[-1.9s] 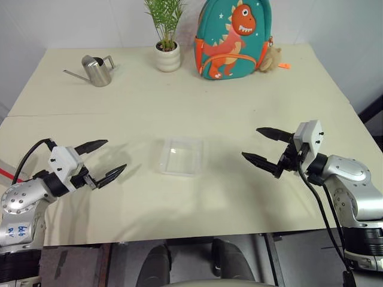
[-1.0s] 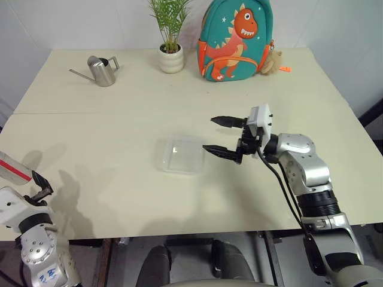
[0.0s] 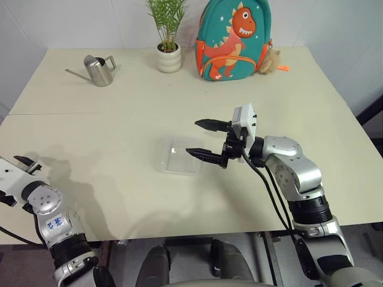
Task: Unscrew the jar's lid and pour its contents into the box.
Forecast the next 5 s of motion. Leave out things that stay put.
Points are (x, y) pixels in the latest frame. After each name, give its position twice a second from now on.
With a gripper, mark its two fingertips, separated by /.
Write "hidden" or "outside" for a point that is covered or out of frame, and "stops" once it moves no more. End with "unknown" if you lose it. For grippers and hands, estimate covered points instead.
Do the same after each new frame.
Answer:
silver jar with red stripe: (5, 168) hidden (31, 130) (120, 137) (157, 134) (165, 130) (165, 130) (170, 133) (174, 141) (171, 130) (170, 130)
grey lid with red arrow: hidden hidden (21, 120) (117, 124) (155, 121) (163, 115) (163, 115) (166, 117) (171, 124) (169, 115) (169, 115)
left gripper: (0, 169)/(14, 157) (0, 166)/(4, 155) (13, 135)/(31, 130) (121, 123)/(134, 136) (160, 120)/(168, 138) (168, 117)/(175, 136) (168, 117)/(176, 136) (178, 120)/(183, 139) (185, 126)/(189, 148) (177, 118)/(183, 138) (176, 118)/(182, 136)
right gripper: (194, 123)/(186, 149) (196, 124)/(186, 149) (202, 123)/(191, 148) (204, 110)/(192, 138) (173, 104)/(162, 132) (162, 101)/(150, 129) (159, 105)/(150, 126) (156, 105)/(154, 131) (156, 114)/(160, 142) (160, 99)/(157, 132) (174, 90)/(168, 123)

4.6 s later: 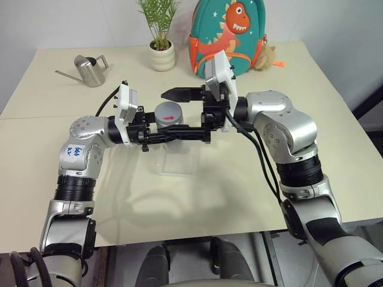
grey lid with red arrow: (169, 114) (169, 116) (168, 117) (168, 119) (170, 118) (171, 117) (169, 115) (168, 115) (168, 115) (169, 115) (195, 88)
right gripper: (161, 96)/(157, 130) (177, 89)/(171, 121) (193, 82)/(185, 112) (196, 77)/(188, 106) (162, 93)/(151, 123) (167, 94)/(158, 124) (178, 93)/(171, 122) (182, 94)/(174, 121) (169, 99)/(164, 127) (164, 104)/(158, 126) (190, 78)/(182, 95)

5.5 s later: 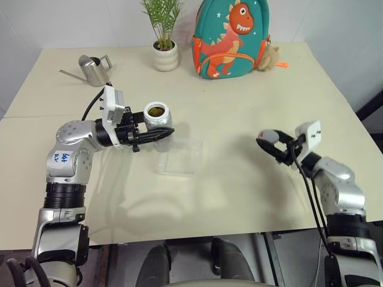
silver jar with red stripe: (160, 126) (158, 120) (158, 105) (165, 97) (174, 104) (177, 102) (174, 96) (141, 87) (78, 108) (64, 126) (64, 127)
grey lid with red arrow: (268, 138) (263, 149) (264, 151) (267, 152) (268, 153) hidden hidden hidden hidden hidden hidden
left gripper: (166, 113)/(175, 130) (165, 108)/(173, 124) (166, 98)/(172, 103) (176, 100)/(178, 87) (187, 116)/(190, 111) (188, 113)/(192, 113) (186, 107)/(189, 103) (151, 93)/(154, 79) (64, 103)/(87, 99) (50, 120)/(74, 118) (53, 132)/(86, 139)
right gripper: (266, 130)/(256, 139) (278, 127)/(260, 140) (255, 121)/(240, 143) (238, 130)/(227, 155) (235, 130)/(224, 154) (231, 131)/(219, 155) (229, 130)/(217, 155) (227, 132)/(216, 156) (219, 133)/(212, 159) (217, 136)/(211, 162) (217, 136)/(210, 162)

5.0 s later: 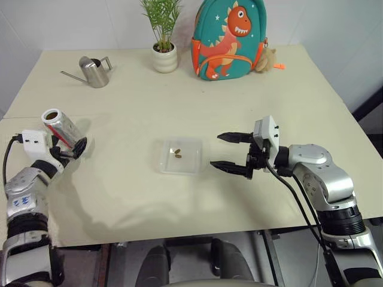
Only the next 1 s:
left gripper: (52, 132)/(86, 138) (71, 146)/(93, 164) (121, 141)/(134, 169)
right gripper: (217, 136)/(209, 162) (223, 139)/(217, 166) (229, 136)/(225, 166)

